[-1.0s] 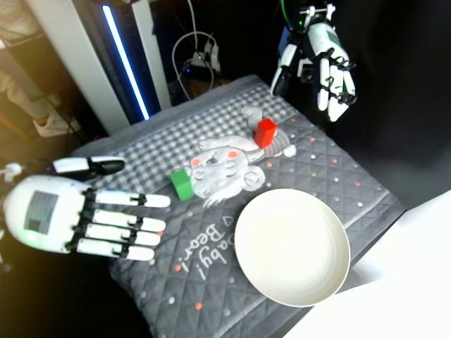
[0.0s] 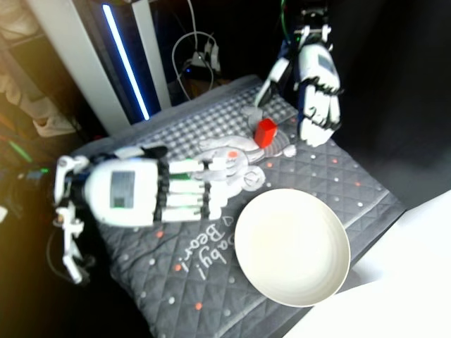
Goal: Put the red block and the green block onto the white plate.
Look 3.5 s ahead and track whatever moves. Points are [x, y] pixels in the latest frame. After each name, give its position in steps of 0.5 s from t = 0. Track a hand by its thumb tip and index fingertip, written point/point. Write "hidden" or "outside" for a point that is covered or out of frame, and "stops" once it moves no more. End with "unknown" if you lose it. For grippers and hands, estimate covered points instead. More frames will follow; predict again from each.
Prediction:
red block: [265, 133] [265, 133] [265, 133] [265, 131] [273, 139] [284, 159] [286, 206] [286, 216]
green block: [182, 184] [182, 184] [182, 184] [181, 183] [205, 184] [241, 191] [264, 216] [267, 224]
left robot hand: [166, 151]/[227, 163] [167, 168]/[218, 183] [169, 176]/[211, 192] [169, 177]/[204, 192] [192, 180]/[225, 193] [225, 186]/[264, 198] [245, 192]/[300, 211] [188, 163]/[249, 177]
right robot hand: [256, 106]/[304, 139] [254, 116]/[285, 151] [252, 121]/[274, 156] [255, 125]/[268, 150] [264, 131]/[273, 157] [274, 141]/[288, 177] [268, 163]/[308, 211] [273, 107]/[329, 126]

